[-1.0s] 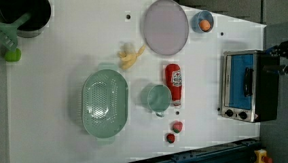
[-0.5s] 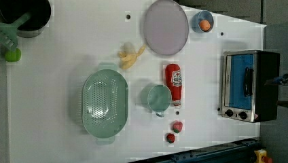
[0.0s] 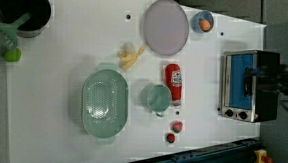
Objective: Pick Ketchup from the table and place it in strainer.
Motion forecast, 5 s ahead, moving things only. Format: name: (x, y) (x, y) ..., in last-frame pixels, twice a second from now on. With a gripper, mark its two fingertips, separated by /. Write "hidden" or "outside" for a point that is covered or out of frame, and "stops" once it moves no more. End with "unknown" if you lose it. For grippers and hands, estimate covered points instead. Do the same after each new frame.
red ketchup bottle: (174, 84) (174, 84) (174, 84) (174, 84) (175, 83) (181, 81) (214, 70) (205, 68) (142, 97) (113, 103) (103, 102)
robot gripper: (245, 73)/(264, 74) (218, 76)/(241, 77) (199, 77)/(221, 78) (177, 80)/(197, 80) (169, 82)/(182, 82) (175, 80)/(188, 80) (208, 70)/(222, 70) (198, 68)/(214, 68) (134, 95)/(150, 95) (106, 101)/(121, 101) (105, 94)/(126, 94)

